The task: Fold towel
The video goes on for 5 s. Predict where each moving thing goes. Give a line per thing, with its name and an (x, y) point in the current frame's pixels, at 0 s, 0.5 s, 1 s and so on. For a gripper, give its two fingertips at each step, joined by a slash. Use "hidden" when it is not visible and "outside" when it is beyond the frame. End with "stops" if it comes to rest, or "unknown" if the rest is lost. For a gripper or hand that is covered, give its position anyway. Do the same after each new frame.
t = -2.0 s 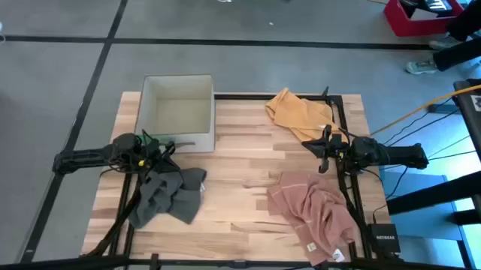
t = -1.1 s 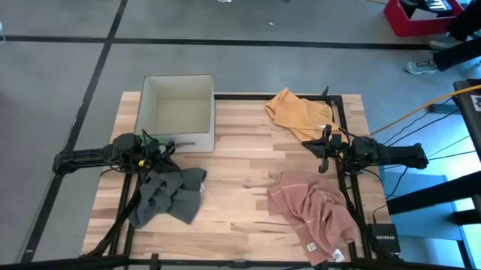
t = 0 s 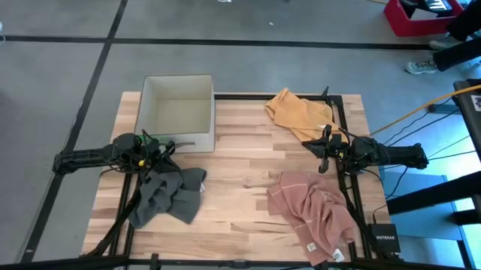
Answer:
dark gray towel: (167, 192) (167, 192) (167, 192) (167, 192) (167, 192) (167, 192) (167, 192) (167, 192) (167, 192) (179, 196) (195, 202)
robot's left gripper: (179, 170)/(179, 171) (179, 170)/(179, 171) (182, 165)/(181, 166) (170, 147)/(169, 148) (188, 150)/(188, 150) (196, 187)/(196, 187) (188, 209)/(188, 209) (192, 191)/(193, 197) (194, 189)/(195, 197) (196, 202)/(196, 203) (211, 203)/(211, 203)
robot's right gripper: (302, 144)/(302, 143) (302, 144)/(302, 143) (302, 144)/(302, 143) (303, 143)/(303, 142) (304, 141)/(304, 141) (305, 146)/(305, 145) (285, 157)/(285, 156) (280, 160)/(280, 160) (278, 163)/(278, 162) (278, 163)/(278, 162) (278, 171)/(277, 170)

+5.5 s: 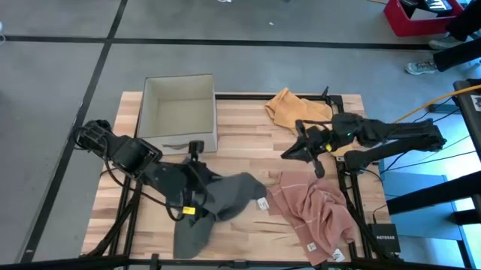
dark gray towel: (210, 208) (210, 207) (210, 207) (210, 207) (210, 207) (220, 194) (240, 169) (262, 146) (253, 144) (228, 164) (221, 197)
robot's left gripper: (222, 177)/(222, 177) (216, 174)/(216, 174) (216, 174)/(216, 174) (216, 174)/(216, 174) (215, 174)/(215, 174) (215, 160)/(215, 160) (212, 133)/(212, 134) (202, 111)/(202, 112) (182, 108)/(182, 109) (154, 146)/(154, 146) (181, 190)/(181, 190)
robot's right gripper: (281, 157)/(281, 156) (279, 169)/(279, 163) (268, 186)/(268, 179) (261, 196)/(261, 189) (262, 192)/(262, 192) (273, 164)/(273, 164) (295, 125)/(295, 125) (322, 91)/(322, 90) (314, 81)/(314, 80) (292, 115)/(292, 114) (254, 159)/(254, 159)

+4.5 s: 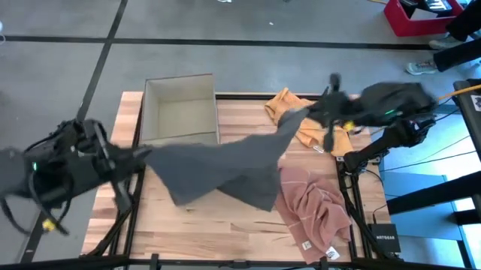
dark gray towel: (228, 164) (221, 197) (222, 202) (218, 204) (217, 203) (218, 201) stops
pink towel: (312, 210) (312, 210) (312, 210) (312, 210) (312, 210) (312, 210) (304, 194) (295, 139) (298, 121) (301, 122) (302, 123)
robot's left gripper: (154, 146)/(154, 146) (181, 190)/(181, 190) (197, 202)/(197, 202) (207, 200)/(207, 200) (179, 196)/(180, 196) (172, 204)/(172, 204) (176, 203)/(176, 203) (177, 202)/(177, 202) (177, 202)/(178, 202) (177, 202)/(178, 202) (175, 206)/(175, 206)
robot's right gripper: (292, 115)/(292, 114) (254, 159)/(254, 159) (253, 177)/(253, 177) (250, 187)/(250, 183) (280, 191)/(279, 181) (302, 195)/(304, 180) (290, 180)/(291, 173) (295, 124)/(296, 124) (321, 91)/(321, 91) (317, 109)/(325, 102) (272, 129)/(277, 118)

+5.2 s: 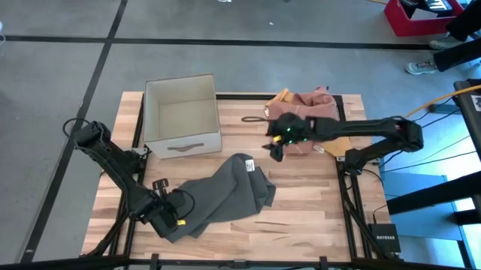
dark gray towel: (219, 200) (219, 200) (219, 199) (223, 192) (230, 181) (235, 158) (239, 127) (239, 106) (230, 130) (235, 179) (251, 201)
robot's left gripper: (176, 205)/(176, 205) (177, 204)/(177, 204) (177, 203)/(177, 204) (178, 190)/(178, 191) (193, 166)/(193, 166) (188, 124)/(189, 124) (161, 74)/(162, 75) (147, 36)/(148, 37) (158, 95)/(158, 96) (139, 174)/(139, 175) (136, 176)/(136, 177)
robot's right gripper: (262, 147)/(265, 136) (250, 165)/(250, 154) (248, 161)/(248, 159) (269, 149)/(269, 149) (310, 142)/(310, 141) (331, 91)/(331, 90) (355, 52)/(356, 51) (354, 48)/(355, 47) (322, 94)/(322, 93) (334, 159)/(334, 158) (372, 145)/(372, 144)

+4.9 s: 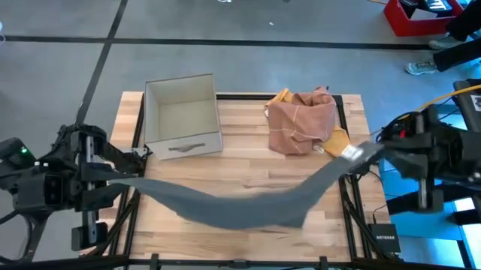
dark gray towel: (250, 202) (255, 194) (257, 168) (260, 167) (262, 169) (262, 170) (262, 171) (262, 171) (262, 174) (262, 177) (264, 180)
beige fabric bin: (183, 116) (183, 116) (183, 116) (183, 116) (183, 116) (178, 113) (174, 110) (175, 112) stops
robot's left gripper: (133, 176)/(133, 177) (169, 128)/(170, 129) (186, 103)/(186, 103) (204, 118)/(204, 118) (226, 127)/(226, 127) (213, 130)/(213, 130) (207, 110)/(207, 110) (218, 125)/(218, 125) (208, 151)/(208, 151) (208, 141)/(208, 141) (212, 178)/(212, 179)
robot's right gripper: (372, 147)/(372, 146) (366, 122)/(367, 121) (342, 90)/(342, 89) (312, 101)/(313, 100) (308, 113)/(309, 112) (300, 127)/(300, 126) (296, 121)/(296, 120) (294, 114)/(295, 114) (304, 142)/(304, 141) (306, 151)/(306, 150) (310, 174)/(310, 173)

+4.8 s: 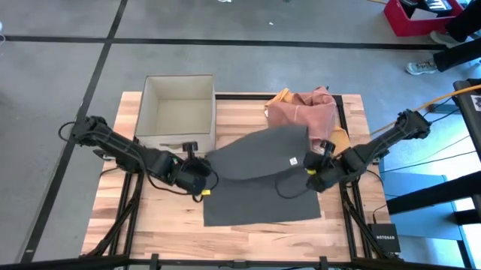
robot's left gripper: (207, 165)/(207, 165) (213, 184)/(213, 185) (209, 193)/(209, 193) (210, 195)/(210, 198) (210, 193)/(211, 200) (210, 193)/(211, 200) (206, 201)/(207, 207) (217, 203)/(217, 209) stops
robot's right gripper: (307, 165)/(307, 164) (316, 186)/(316, 185) (312, 189)/(312, 188) (309, 193)/(310, 187) (306, 199)/(307, 190) (305, 200)/(307, 191) (304, 200)/(306, 191) (304, 208)/(304, 198) (296, 206)/(295, 197) (293, 202)/(293, 196) (293, 199)/(293, 199)

